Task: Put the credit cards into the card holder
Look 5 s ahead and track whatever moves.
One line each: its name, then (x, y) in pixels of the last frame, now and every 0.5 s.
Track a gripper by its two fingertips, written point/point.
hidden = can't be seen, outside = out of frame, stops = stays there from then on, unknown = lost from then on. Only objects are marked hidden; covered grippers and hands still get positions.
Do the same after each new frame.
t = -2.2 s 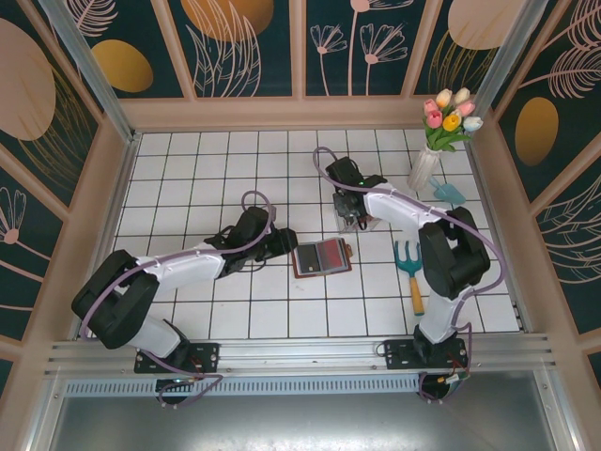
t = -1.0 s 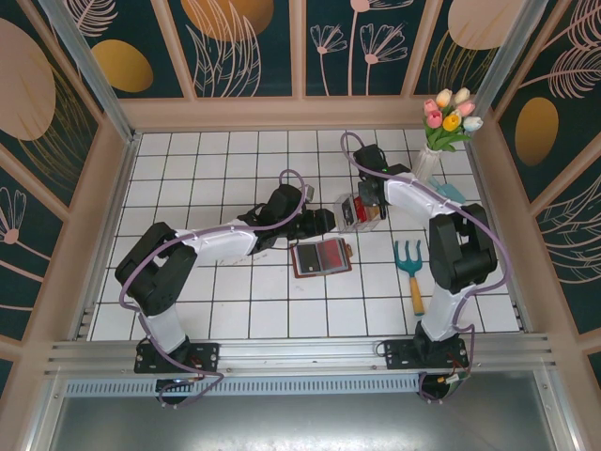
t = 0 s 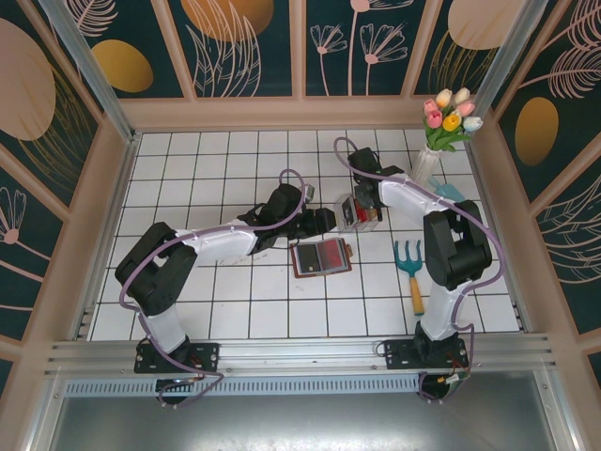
gold credit card: (370, 208) (372, 208) (374, 208) (376, 207) hidden (343, 198) (336, 199) (332, 205) (321, 241) (316, 252) (312, 255)
robot's left gripper: (322, 225)/(335, 221) (322, 225)/(335, 221) (322, 225)/(335, 221) (322, 226)/(335, 222) (322, 226)/(335, 222) (309, 213)/(319, 205) (320, 203)/(323, 199) (321, 203)/(321, 203) (313, 239)/(313, 238) (308, 249)/(309, 249) (305, 253)/(305, 253)
robot's right gripper: (371, 200)/(385, 197) (376, 200)/(389, 197) (378, 199)/(389, 197) (382, 197)/(388, 196) (380, 192)/(381, 192) (365, 177)/(365, 178) (340, 193)/(340, 193) (339, 196)/(341, 198) (345, 235)/(355, 239) (341, 247)/(355, 249) (343, 250)/(359, 252)

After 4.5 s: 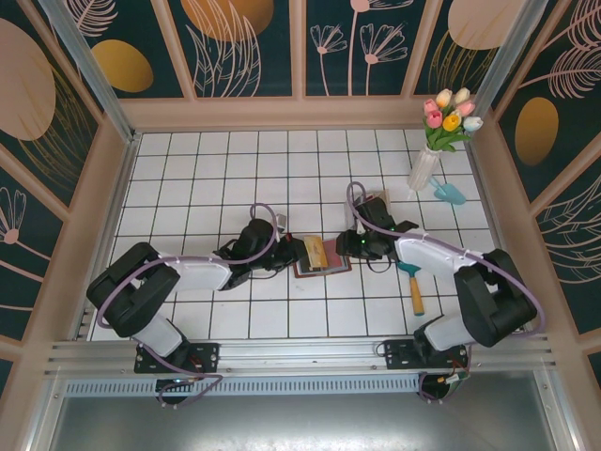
gold credit card: (316, 252) (312, 255) (311, 256) (315, 256) (319, 256) (322, 254) (325, 253) (327, 253) stops
robot's left gripper: (308, 250)/(309, 249) (304, 253)/(305, 253) (305, 256)/(305, 255) (309, 256)/(310, 256) (312, 254)/(312, 253) (318, 252)/(318, 252) (319, 251)/(323, 249) (305, 255)/(313, 251) (313, 243)/(316, 241) (318, 248)/(320, 248) (324, 247)/(326, 246)

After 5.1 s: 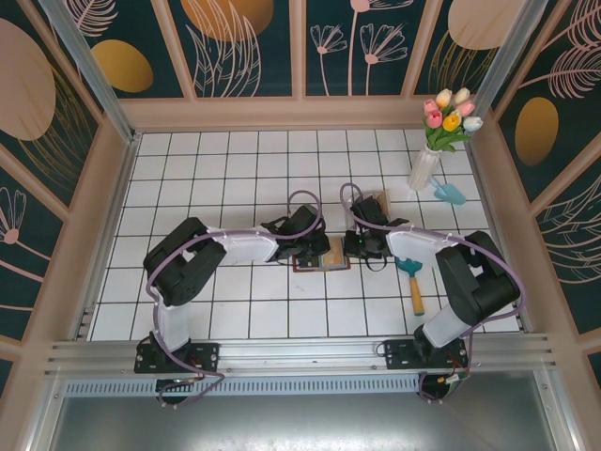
gold credit card: (332, 252) (332, 252) (332, 253) (328, 253) (316, 252) hidden hidden hidden hidden hidden hidden
robot's left gripper: (323, 247)/(326, 246) (282, 242)/(299, 236) (293, 254)/(304, 249) (297, 245)/(298, 245) (293, 240)/(294, 240) (319, 250)/(328, 250) (326, 256)/(336, 255) (309, 241)/(324, 239) (294, 245)/(307, 244) (296, 256)/(309, 255) (301, 256)/(312, 256)
robot's right gripper: (351, 250)/(352, 250) (351, 250)/(353, 250) (352, 251)/(353, 251) (348, 249)/(349, 249) (334, 249)/(335, 249) (335, 254)/(336, 254) (343, 249)/(347, 251) (343, 249)/(345, 250) (342, 250)/(347, 253) (346, 252)/(348, 254) (343, 250)/(343, 250)

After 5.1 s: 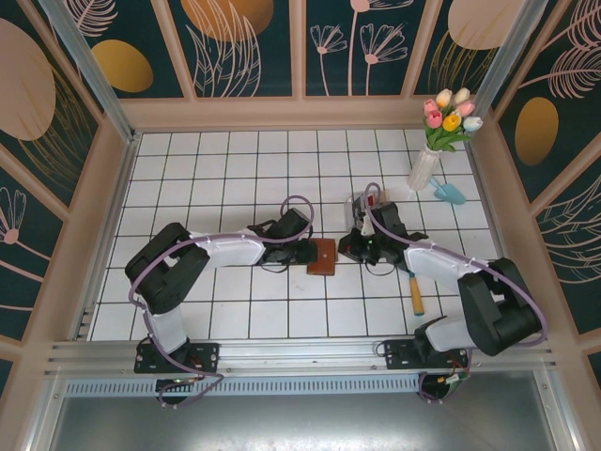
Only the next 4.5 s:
robot's left gripper: (303, 257)/(313, 256) (306, 256)/(316, 256) (307, 256)/(317, 255) (308, 257)/(317, 256) (308, 257)/(317, 256) (308, 257)/(317, 256) (309, 257)/(317, 256) (304, 258)/(313, 257) (269, 232)/(288, 229) (151, 222)/(184, 205)
robot's right gripper: (338, 249)/(338, 249) (330, 250)/(330, 250) (329, 251)/(330, 251) (328, 251)/(328, 251) (329, 251)/(329, 251) (329, 253)/(329, 254) (328, 254)/(328, 254) (327, 243)/(333, 244) (396, 191)/(421, 201) (420, 216)/(446, 223)

